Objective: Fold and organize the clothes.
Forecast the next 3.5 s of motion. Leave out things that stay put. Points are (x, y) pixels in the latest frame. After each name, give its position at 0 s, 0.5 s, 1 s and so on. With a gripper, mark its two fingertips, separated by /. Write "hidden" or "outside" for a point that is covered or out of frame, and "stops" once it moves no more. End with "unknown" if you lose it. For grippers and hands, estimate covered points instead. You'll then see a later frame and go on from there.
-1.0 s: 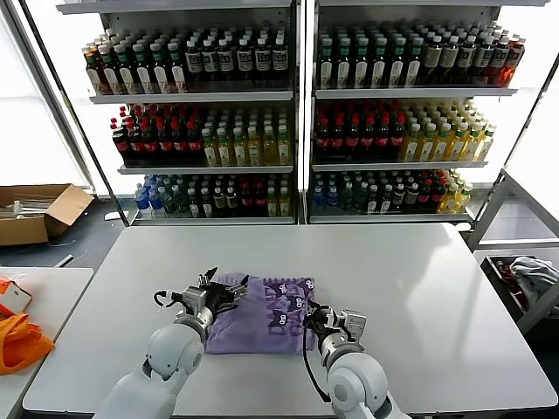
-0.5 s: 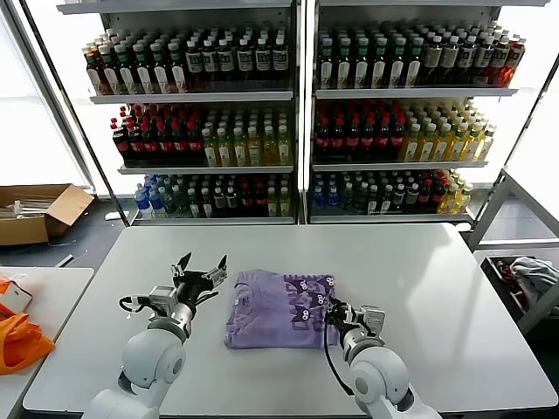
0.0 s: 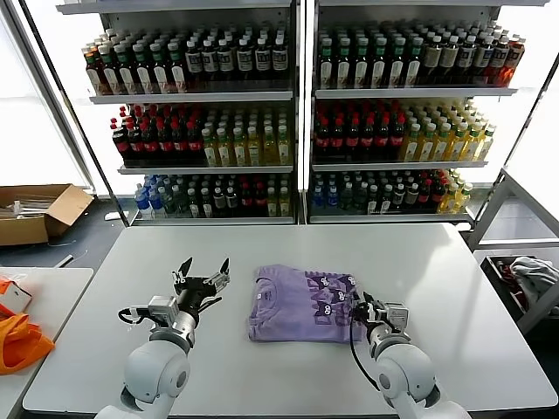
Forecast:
robot's left gripper: (191, 259)/(225, 259) (198, 268)/(233, 269) (200, 282)/(235, 282) (199, 288)/(234, 288) (199, 285)/(235, 285) (188, 279)/(225, 280) (184, 278)/(223, 279) (182, 277)/(221, 278)
robot's right gripper: (363, 294)/(355, 293) (359, 295)/(330, 295) (358, 316)/(325, 313) (361, 324)/(329, 318) (395, 303)/(358, 302) (449, 285)/(408, 284) (455, 282)/(413, 281) (455, 282)/(412, 281)

